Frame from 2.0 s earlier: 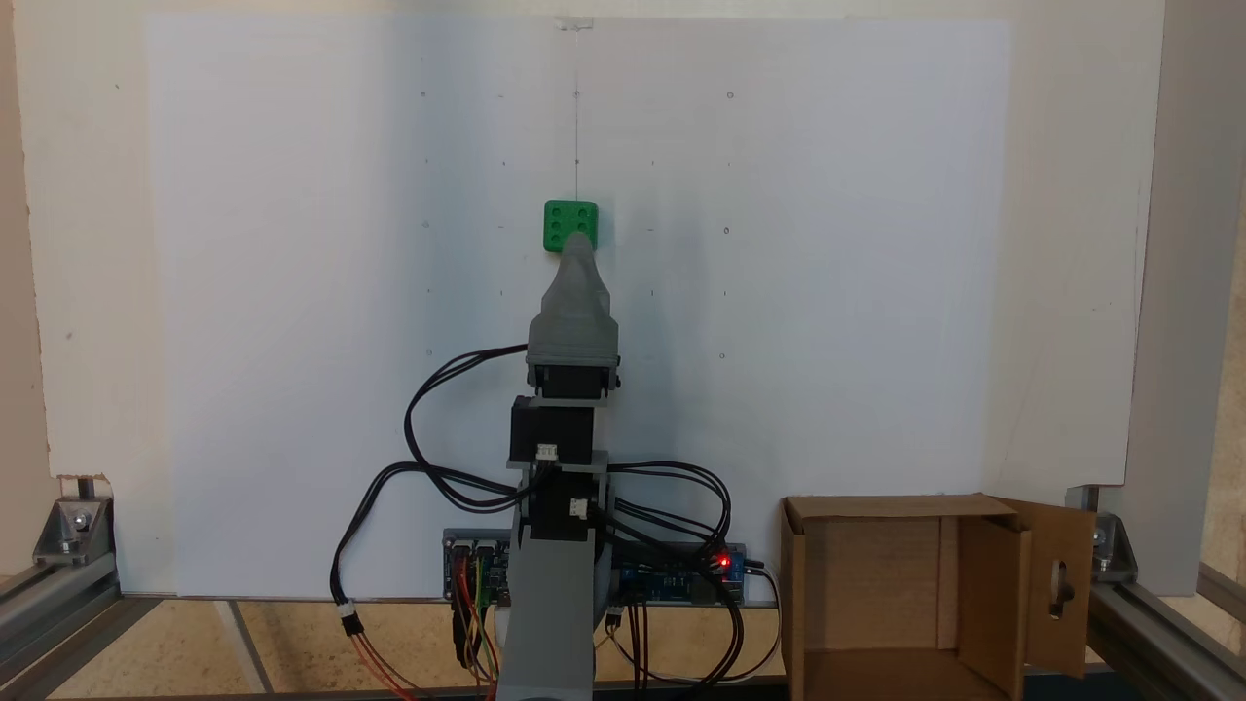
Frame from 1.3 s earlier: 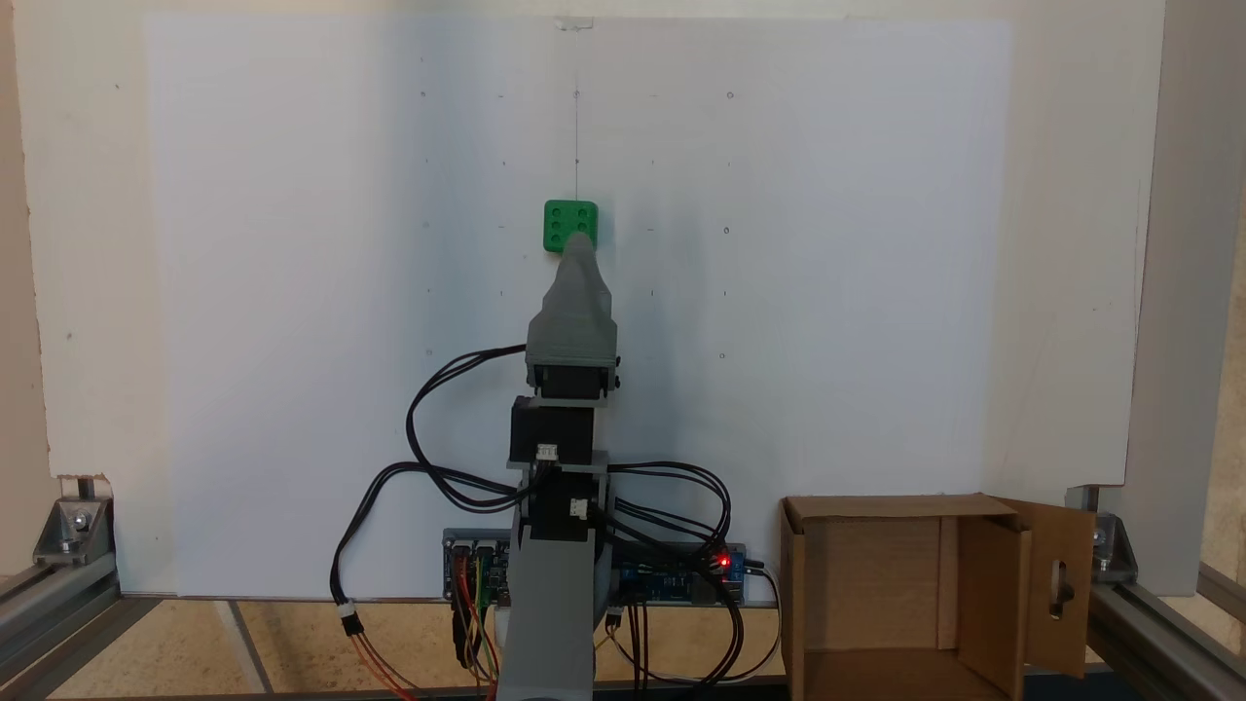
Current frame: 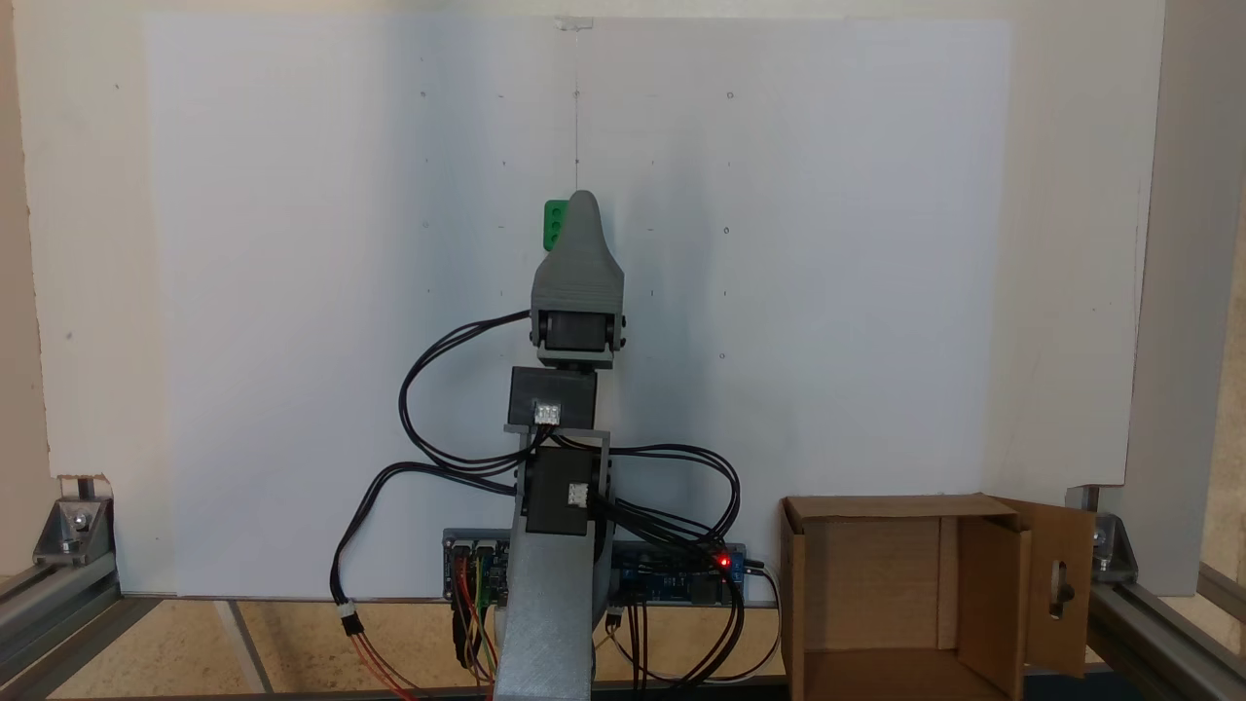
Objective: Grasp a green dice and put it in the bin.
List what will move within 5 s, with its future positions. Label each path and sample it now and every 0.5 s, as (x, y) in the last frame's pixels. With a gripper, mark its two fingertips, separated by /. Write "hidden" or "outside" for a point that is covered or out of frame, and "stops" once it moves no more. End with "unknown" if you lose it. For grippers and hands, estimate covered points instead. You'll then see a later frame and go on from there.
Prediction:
gripper: (583, 193)/(579, 210) (585, 188)/(577, 245) (573, 229)/(564, 305) (572, 193)/(559, 276) (567, 181)/(556, 264) (558, 190)/(549, 271) (559, 189)/(551, 269) (566, 183)/(556, 261) (574, 196)/(562, 270) (585, 185)/(571, 257) (586, 181)/(572, 252)

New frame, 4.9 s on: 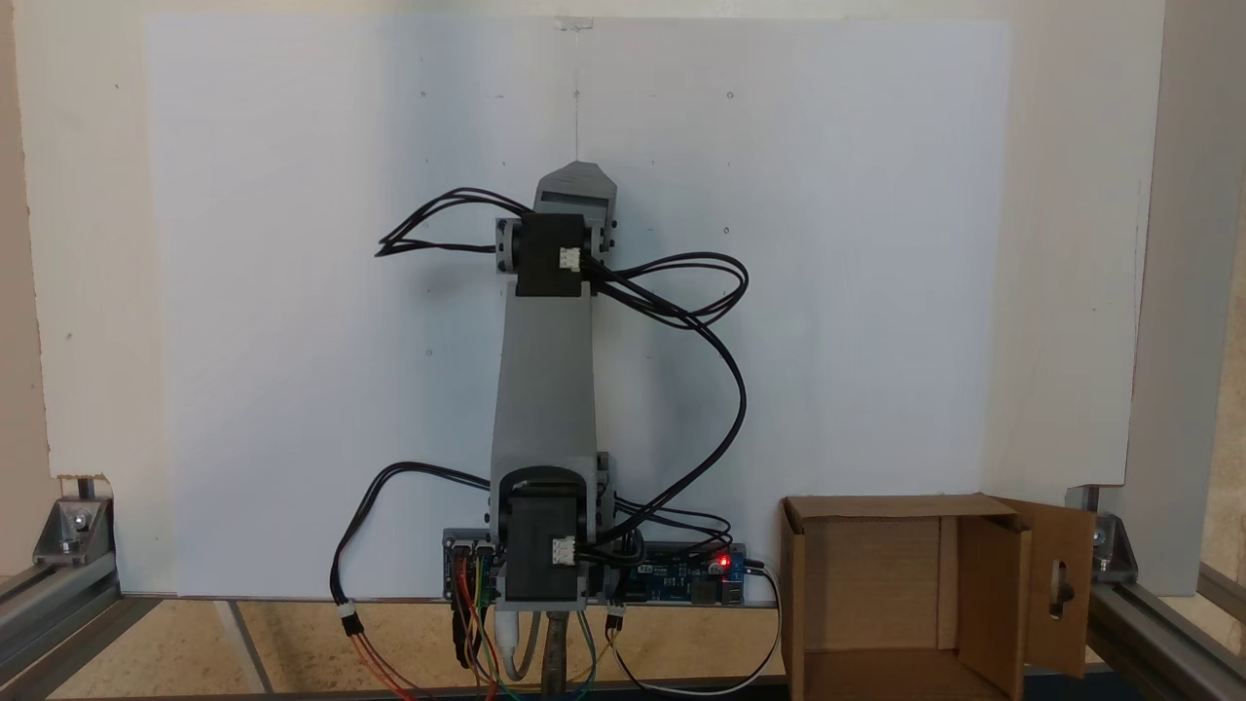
green dice: hidden hidden hidden hidden hidden (841, 465) (907, 599) (929, 588) (923, 586) stops
gripper: (586, 182)/(572, 254) (587, 183)/(575, 242) (582, 207)/(575, 243) (603, 190)/(592, 230) (669, 254)/(646, 293) (889, 490)/(844, 502) (950, 607)/(909, 606) (994, 619)/(928, 615) (1047, 444)/(945, 450) (645, 161)/(615, 242) (577, 168)/(565, 230)

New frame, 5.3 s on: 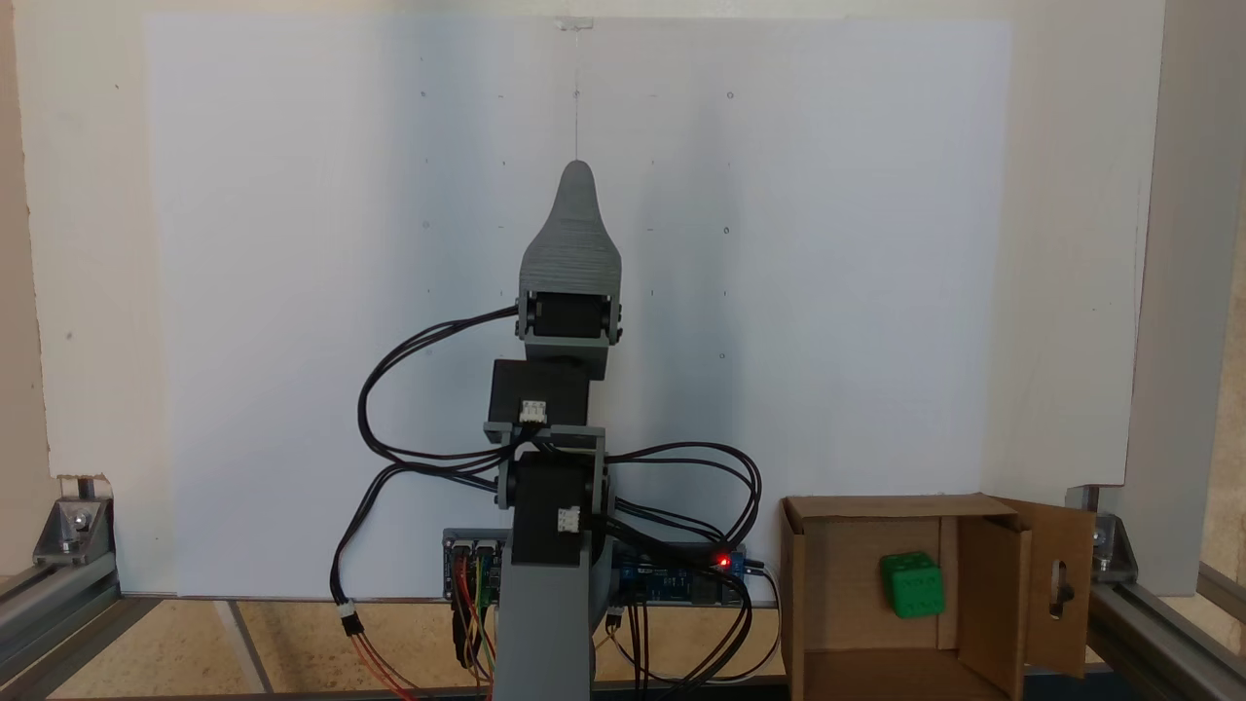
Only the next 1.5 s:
gripper: (580, 158)/(570, 206) (585, 196)/(576, 229) (578, 245)/(573, 242) (576, 262)/(572, 256)

